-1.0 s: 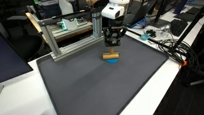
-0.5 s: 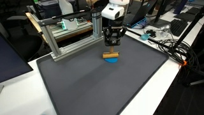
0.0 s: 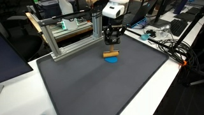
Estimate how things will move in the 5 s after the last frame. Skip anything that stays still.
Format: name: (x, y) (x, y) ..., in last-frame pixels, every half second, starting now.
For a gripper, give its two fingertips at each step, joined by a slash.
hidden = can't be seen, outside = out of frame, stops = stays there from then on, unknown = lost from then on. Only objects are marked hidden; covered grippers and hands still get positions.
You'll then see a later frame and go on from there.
wooden roller with handle: (111, 50) (108, 40) (100, 31) (92, 24) (90, 21) (88, 22) stops
gripper: (109, 42)/(116, 41) (109, 29)/(115, 27) (97, 19)/(103, 18) (88, 11)/(94, 10) (87, 8)/(92, 8) (84, 10)/(89, 9) (84, 10)/(89, 9) (84, 11)/(89, 10) (83, 10)/(91, 8) (82, 8)/(92, 7) (81, 6)/(93, 6)

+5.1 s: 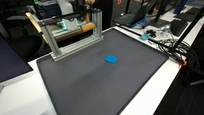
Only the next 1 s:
gripper: (84, 4)/(96, 4) (103, 10)/(114, 8) (110, 19)/(120, 16)

